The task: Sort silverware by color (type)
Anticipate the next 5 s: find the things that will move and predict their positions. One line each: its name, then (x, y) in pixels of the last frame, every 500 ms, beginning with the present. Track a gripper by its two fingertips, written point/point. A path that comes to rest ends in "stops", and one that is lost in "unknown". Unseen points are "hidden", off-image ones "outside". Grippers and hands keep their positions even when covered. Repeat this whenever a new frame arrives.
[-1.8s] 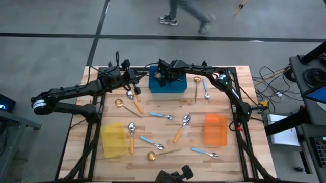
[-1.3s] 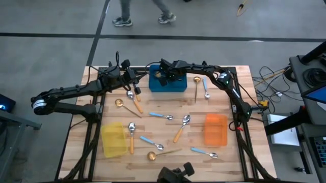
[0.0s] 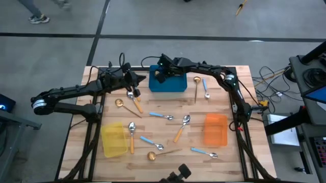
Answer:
robot's left gripper: (146, 77)/(146, 77) (143, 83)/(143, 83) (137, 92)/(137, 92) (135, 104)/(135, 104) (135, 112)/(135, 112) (141, 119)/(141, 119) (146, 122)/(146, 122) (156, 124)/(156, 124) (160, 118)/(160, 118) (163, 116)/(163, 116) (163, 114)/(164, 119)
robot's right gripper: (165, 73)/(166, 72) (166, 74)/(167, 74) (176, 77)/(177, 76) (168, 77)/(169, 76) (168, 76)/(168, 75) (167, 83)/(167, 82) (166, 98)/(166, 97) (166, 100)/(166, 99) (170, 96)/(170, 95) (172, 96)/(172, 95) (174, 98)/(174, 96)

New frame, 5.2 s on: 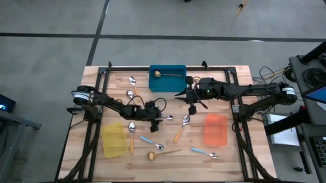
blue-handled spoon: (162, 116) (161, 117) (160, 115) (158, 111) (150, 115) (135, 130) (122, 136) (115, 140) stops
robot's left gripper: (162, 115)/(163, 120) (161, 116)/(162, 120) (161, 117)/(161, 117) (160, 110)/(160, 110) (154, 113)/(154, 114) (136, 132)/(136, 132) (118, 131)/(118, 131) (115, 139)/(116, 139) (111, 138)/(111, 138) stops

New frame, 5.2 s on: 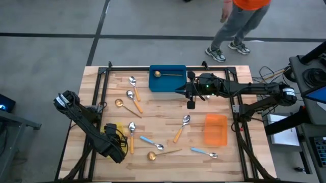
robot's left gripper: (111, 137)/(113, 137) (114, 136)/(116, 137) (133, 126)/(134, 127) (144, 119)/(144, 121) (138, 105)/(139, 107) (134, 89)/(134, 91) (134, 88)/(134, 89) (134, 90)/(134, 91) stops
robot's right gripper: (175, 92)/(175, 91) (175, 92)/(175, 91) (175, 92)/(175, 91) (175, 92)/(175, 91) (177, 90)/(178, 89) (181, 93)/(181, 92) (175, 105)/(176, 105) (177, 121)/(178, 121) (183, 131)/(184, 131) (182, 130)/(185, 130) (180, 132)/(187, 131)

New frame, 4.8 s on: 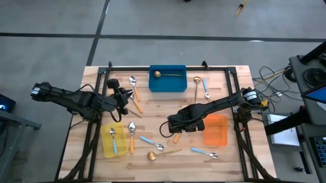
orange-handled spoon: (182, 128) (182, 128) (182, 128) (182, 128) (182, 129) (181, 129) (180, 128) (181, 123) (196, 123) (211, 126) (217, 131)
robot's right gripper: (181, 132)/(187, 132) (180, 130)/(186, 130) (180, 129)/(186, 128) (179, 129)/(185, 128) (180, 130)/(184, 128) (181, 129)/(182, 129) (178, 128)/(179, 128) (179, 123)/(179, 122) (201, 120)/(202, 120) (213, 126)/(214, 126) (217, 129)/(218, 129)

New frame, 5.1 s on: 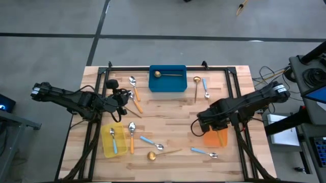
robot's left gripper: (130, 90)/(131, 92) (130, 90)/(131, 92) (130, 90)/(131, 92) (130, 90)/(131, 92) (130, 90)/(131, 92) (130, 90)/(131, 92) (130, 90)/(131, 92) (130, 90)/(131, 92) (130, 90)/(131, 92) (131, 91)/(131, 92) (133, 101)/(133, 102)
robot's right gripper: (218, 131)/(219, 131) (220, 133)/(221, 133) (217, 132)/(218, 132) (215, 131)/(216, 131) (216, 132)/(216, 131) (216, 131)/(217, 131) (215, 130)/(216, 130) (214, 130)/(217, 129) (213, 132)/(215, 131) (195, 117)/(197, 116) (183, 105)/(184, 103)

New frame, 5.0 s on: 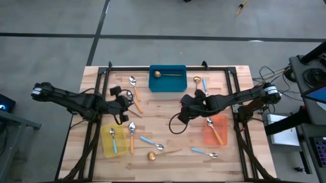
robot's left gripper: (133, 101)/(133, 102) (135, 103)/(135, 104) (135, 105)/(136, 107) (138, 106)/(138, 108) (130, 111)/(130, 112) (128, 107)/(128, 108) (129, 102)/(128, 103) (128, 105)/(127, 106) (128, 106)/(127, 107) stops
robot's right gripper: (183, 105)/(184, 103) (171, 103)/(172, 102) (173, 102)/(174, 100) (176, 100)/(177, 99) (176, 100)/(176, 98) (176, 100)/(176, 98) (176, 99)/(176, 98) (176, 97)/(177, 95) stops

